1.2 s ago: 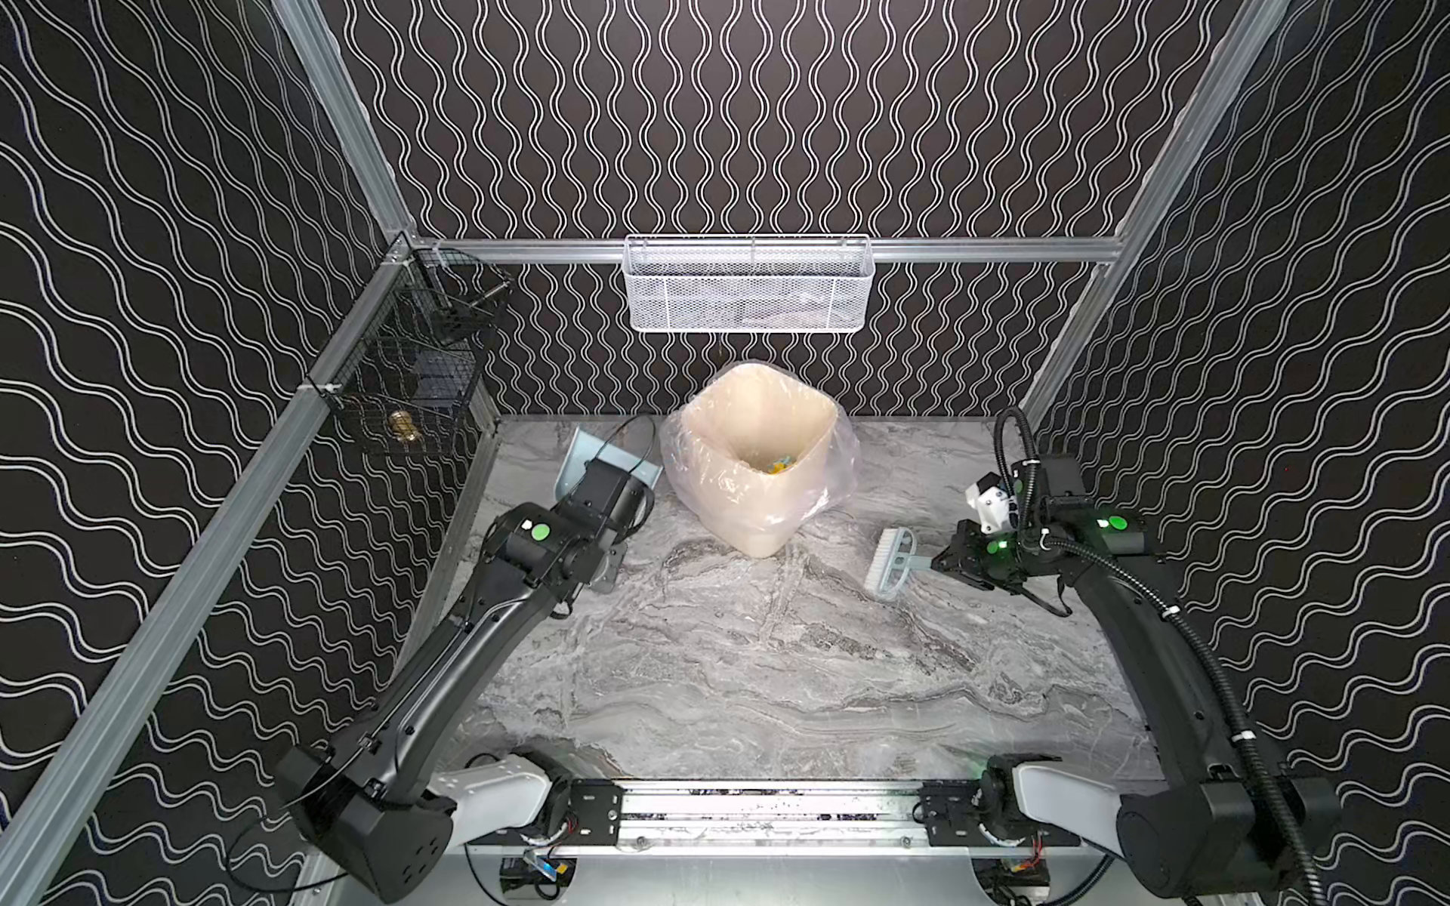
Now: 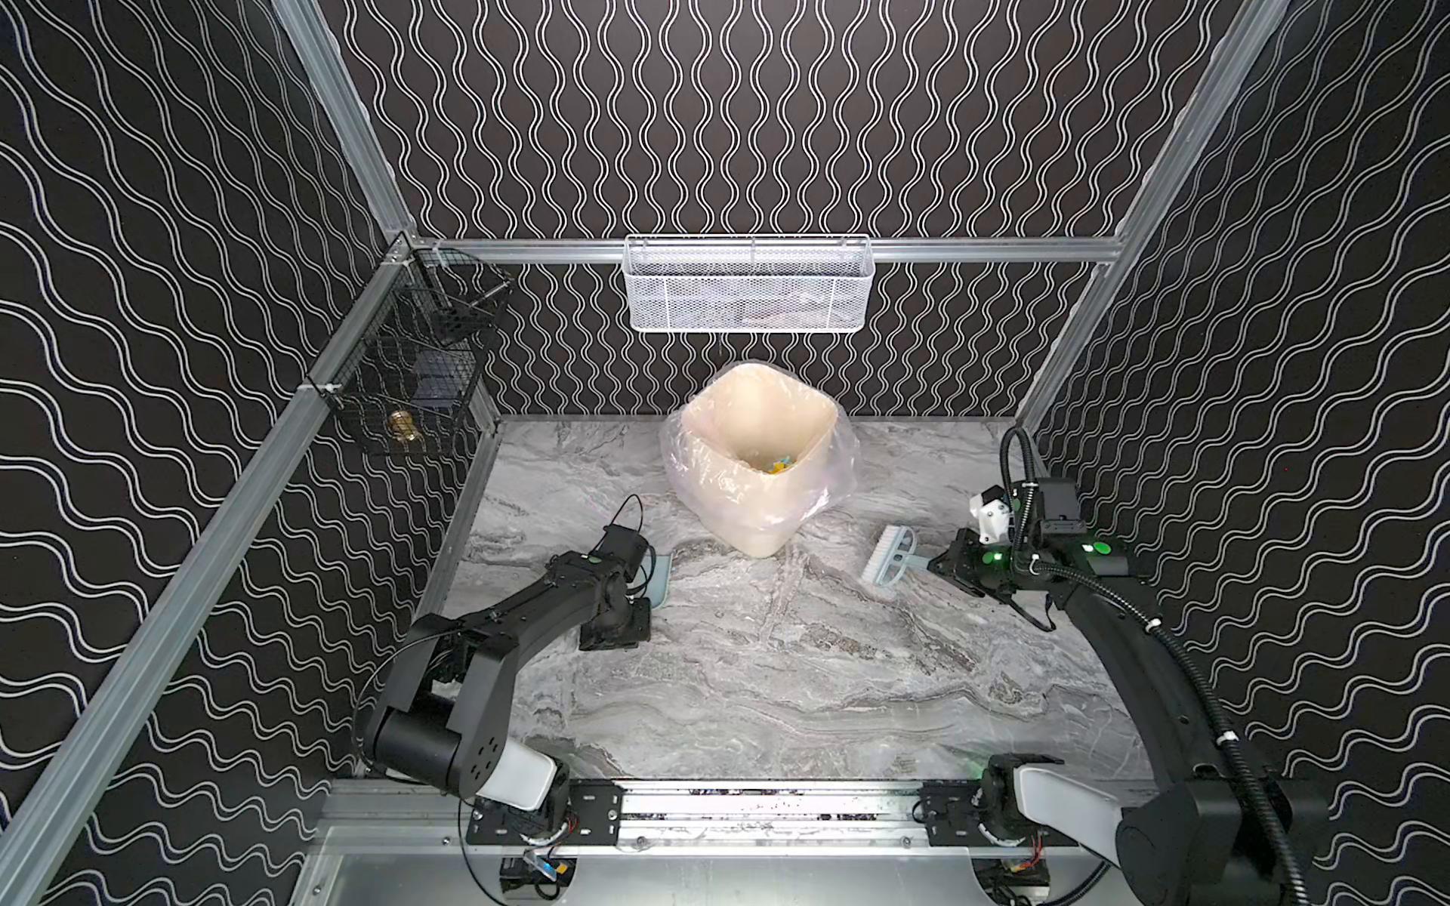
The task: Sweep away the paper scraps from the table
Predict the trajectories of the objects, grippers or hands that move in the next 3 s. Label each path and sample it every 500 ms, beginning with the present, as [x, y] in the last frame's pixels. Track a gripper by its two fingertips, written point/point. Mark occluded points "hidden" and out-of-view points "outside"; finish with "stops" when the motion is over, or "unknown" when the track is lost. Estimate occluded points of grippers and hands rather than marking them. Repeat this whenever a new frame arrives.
blue hand brush with white bristles: [899, 559] [886, 563] [875, 584] [865, 597] stops
robot's left gripper: [626, 640]/[632, 640] [621, 642]/[640, 640] [608, 636]/[649, 631] [587, 600]/[643, 596] [560, 560]/[617, 566] [559, 551]/[613, 558] [569, 552]/[621, 557]
robot's right gripper: [931, 566]/[933, 567] [916, 562]/[918, 563] [912, 597]/[914, 598] [918, 605]/[938, 623] [935, 552]/[986, 568] [944, 551]/[1000, 559] [942, 537]/[999, 544]

